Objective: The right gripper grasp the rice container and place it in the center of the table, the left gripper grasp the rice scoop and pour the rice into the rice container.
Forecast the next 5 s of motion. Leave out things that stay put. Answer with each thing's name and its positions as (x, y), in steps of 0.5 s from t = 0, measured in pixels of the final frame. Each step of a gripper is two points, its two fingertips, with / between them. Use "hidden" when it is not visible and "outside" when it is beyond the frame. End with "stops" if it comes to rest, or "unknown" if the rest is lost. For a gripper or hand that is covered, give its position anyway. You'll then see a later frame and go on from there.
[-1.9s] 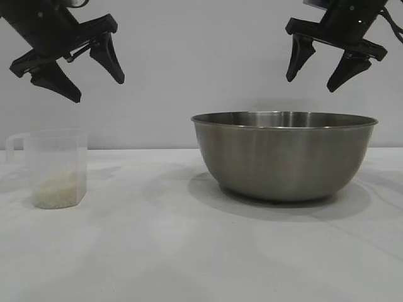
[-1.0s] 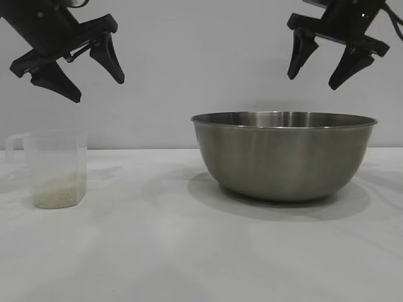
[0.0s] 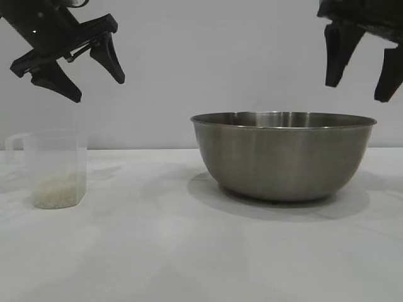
stainless steel bowl: (284, 155) (284, 155) (265, 158) (222, 163) (215, 164) stops
right gripper: (331, 85)/(381, 100) (342, 142)/(366, 147) (335, 143)/(346, 145) (300, 149)/(308, 150) (269, 145)/(309, 155) (284, 96)/(335, 105) (318, 24)/(370, 28) outside outside outside outside

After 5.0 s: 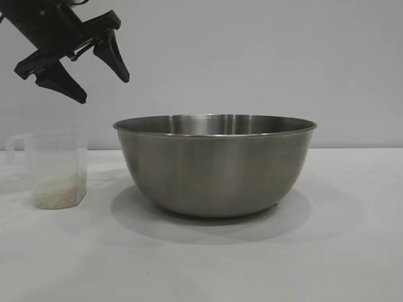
left gripper: (84, 101)/(127, 80) (81, 87)/(123, 69) (77, 72)/(119, 57) (59, 36)/(101, 20) outside outside outside outside outside outside outside

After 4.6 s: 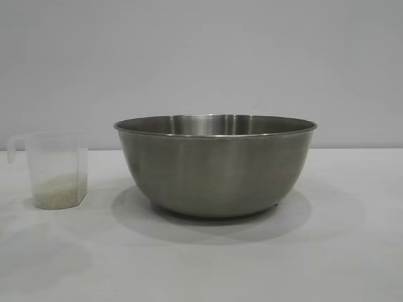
clear plastic measuring cup: (54, 168) (54, 168) (54, 168) (54, 168) (54, 168) (64, 167) (61, 162) (91, 75) (145, 44) (183, 46) (194, 72)
left gripper: outside outside (14, 165)/(12, 150) (23, 164)/(23, 153) (41, 156)/(30, 160) (59, 158)/(52, 156) (64, 146)/(58, 145) (93, 69)/(88, 68) (145, 31)/(142, 31) (195, 8)/(195, 12) (225, 31)/(224, 39)

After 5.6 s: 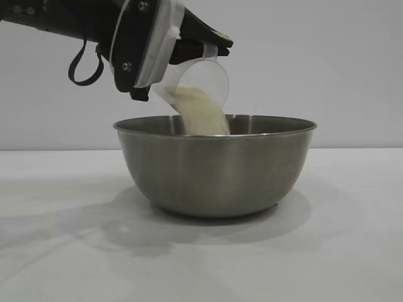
clear plastic measuring cup: (191, 81) (187, 76) (188, 73) (191, 72) (160, 62) (128, 51) (87, 66) (48, 113) (51, 153) (57, 162) (60, 161)
left gripper: (232, 43)/(229, 52) (232, 45)/(227, 54) (234, 44)/(229, 52) (237, 39)/(232, 47) (196, 41)/(192, 46) (154, 45)/(150, 46) (109, 62)/(104, 60) (65, 94)/(60, 92) (60, 140)/(54, 138) (53, 159)/(44, 160) (26, 156)/(16, 161)

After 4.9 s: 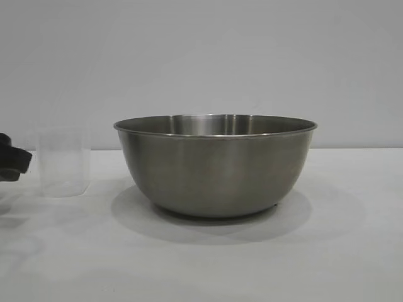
left gripper: (29, 163)/(19, 173) (10, 118)/(3, 97) (6, 94)/(0, 78) (9, 106)/(0, 85) outside outside outside outside outside outside outside

